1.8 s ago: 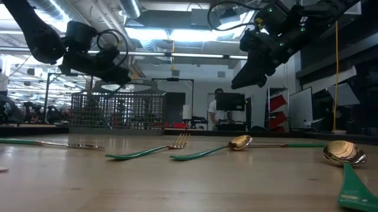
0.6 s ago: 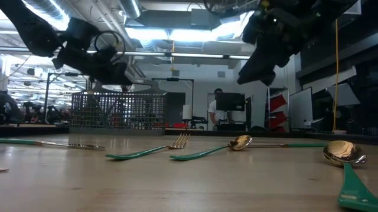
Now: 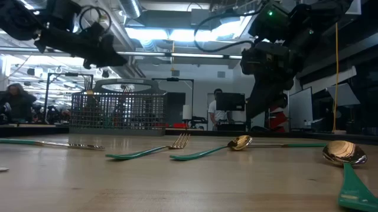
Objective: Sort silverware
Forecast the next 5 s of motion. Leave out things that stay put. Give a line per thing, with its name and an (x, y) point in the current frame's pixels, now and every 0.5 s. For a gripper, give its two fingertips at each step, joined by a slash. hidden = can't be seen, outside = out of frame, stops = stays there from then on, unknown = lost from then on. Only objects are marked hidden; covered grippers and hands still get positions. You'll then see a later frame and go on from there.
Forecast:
gold spoon with green handle: (213, 149) (213, 149) (213, 149) (200, 130) (178, 100) (168, 87) (165, 87) (163, 86) (161, 92) (156, 101) (151, 105)
robot's left gripper: (124, 63)/(127, 60) (127, 59)/(126, 52) (120, 52)/(116, 43) (118, 52)/(114, 42) (115, 55)/(111, 45) (114, 57)/(110, 48) (115, 63)/(110, 53) (117, 81)/(113, 73) (120, 90)/(117, 83) (114, 94)/(110, 86) (71, 56)/(55, 39)
robot's right gripper: (249, 112)/(250, 118) (253, 113)/(254, 120) (248, 136)/(250, 141) (240, 147)/(242, 151) (219, 112)/(219, 113) (181, 40)/(182, 41) (183, 27)/(183, 26) (177, 53)/(177, 52) (171, 73)/(171, 72) (170, 74)/(170, 71) (171, 74)/(171, 67)

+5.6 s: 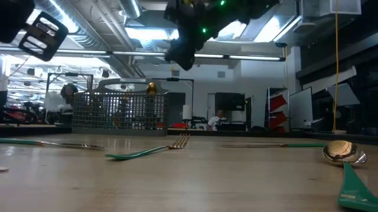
gold fork with green handle: hidden hidden hidden hidden (4, 107) (60, 84) (129, 55) (135, 39) (109, 52) (109, 65) (109, 78)
robot's left gripper: outside outside outside outside outside (56, 94)/(54, 94) (140, 52)/(140, 52) (142, 35)/(142, 35) (114, 47)/(115, 47) (130, 49)/(131, 49) (135, 70)/(135, 71)
robot's right gripper: (165, 59)/(168, 53) (133, 19)/(138, 22) outside outside outside (245, 21)/(238, 19) (258, 32)/(255, 28) (276, 92)/(275, 88) (261, 110)/(260, 107) (253, 104)/(251, 101) (253, 104)/(251, 101)

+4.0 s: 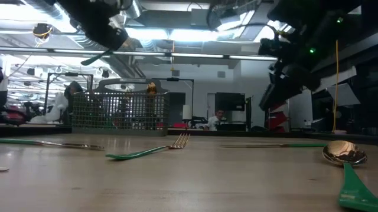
gold fork with green handle: (109, 52) (109, 65) (109, 78) (109, 91) (100, 99) (94, 104) stops
gold fork with green handle: (149, 150) (149, 150) (149, 150) (149, 150) (149, 150) (149, 150) (149, 150) (149, 150) (149, 150) (143, 151) (129, 144)
robot's left gripper: (114, 47)/(115, 47) (130, 49)/(131, 49) (135, 70)/(135, 71) (120, 73)/(121, 73) (116, 82)/(117, 82) (118, 82)/(123, 81) (136, 78)/(140, 74) (144, 66)/(143, 58) (137, 64)/(133, 53) (130, 64)/(124, 53) (129, 61)/(123, 49)
robot's right gripper: (261, 110)/(260, 107) (253, 104)/(251, 101) (253, 104)/(251, 101) (256, 107)/(254, 103) (255, 106)/(253, 102) (267, 112)/(262, 111) (272, 118)/(266, 118) (221, 105)/(221, 110) (190, 126)/(193, 132) (171, 140)/(174, 146) (168, 141)/(169, 142)

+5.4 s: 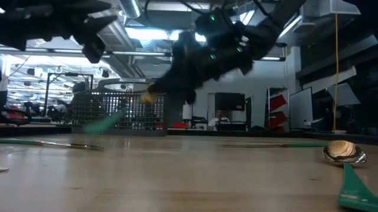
gold fork with green handle: (120, 114) (129, 75) (129, 66) (119, 89) (117, 102) (118, 105) stops
gold knife with green handle: (46, 144) (46, 144) (46, 144) (46, 144) (46, 144) (46, 144) (46, 144) (46, 144) (46, 144) (53, 143) (64, 143)
robot's left gripper: (115, 17)/(110, 8) (96, 40)/(96, 40) (98, 51)/(98, 51) (97, 55)/(97, 55) (96, 57)/(96, 56) (82, 58)/(82, 58) (59, 88)/(58, 87) (53, 126)/(42, 125) (56, 145)/(40, 148) (50, 149)/(47, 150) (64, 145)/(61, 145)
robot's right gripper: (148, 87)/(148, 88) (145, 28)/(145, 28) (140, 46)/(140, 46) (135, 65)/(135, 65) (133, 67)/(136, 64) (136, 46)/(139, 43) (192, 40)/(190, 44) (212, 39)/(209, 46) (209, 34)/(206, 41) (209, 34)/(206, 41) (219, 64)/(217, 66)

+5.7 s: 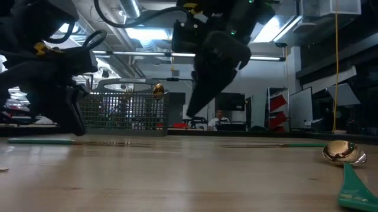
gold knife with green handle: (79, 143) (78, 142) (77, 141) (80, 141) (79, 140) (79, 140) (79, 141) (77, 142) (75, 143) (69, 143) (71, 139)
robot's left gripper: (85, 134)/(84, 135) (76, 140)/(68, 142) (80, 139)/(76, 141) (86, 138)/(84, 140) (79, 144)/(79, 145) (78, 148)/(78, 148) (82, 144)/(82, 145) (78, 144)/(77, 144) (75, 145)/(74, 145) (73, 144)/(72, 144) (77, 142)/(75, 141)
robot's right gripper: (190, 115)/(190, 116) (148, 120)/(149, 121) (145, 128)/(146, 127) (146, 128)/(147, 128) (146, 128)/(147, 128) (146, 126)/(148, 125) (148, 123)/(151, 122) (168, 139)/(169, 137) (179, 144)/(179, 141) (161, 138)/(160, 134) (153, 136)/(152, 132)

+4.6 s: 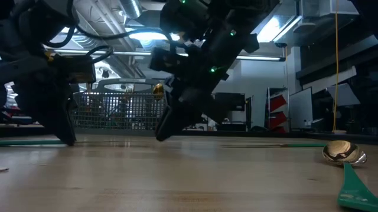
gold knife with green handle: (68, 143) (72, 138) (76, 135) (77, 138) (78, 141) (79, 144) (80, 145) (80, 146) (83, 146) stops
robot's left gripper: (73, 144)/(72, 144) (77, 141)/(76, 141) (83, 137)/(82, 136) (86, 134)/(85, 133) (87, 133)/(86, 132) (91, 129)/(90, 128) (88, 130)/(84, 127) (78, 147)/(68, 146) (75, 157)/(70, 158) (73, 158)/(71, 158) (73, 156)/(72, 156)
robot's right gripper: (159, 140)/(158, 136) (153, 135)/(152, 131) (152, 135)/(151, 131) (144, 128)/(143, 124) (144, 128)/(143, 124) (143, 126)/(143, 126) (144, 127)/(143, 126) (158, 131)/(158, 130) (182, 134)/(181, 133) (169, 141)/(168, 140) (168, 142)/(162, 137)

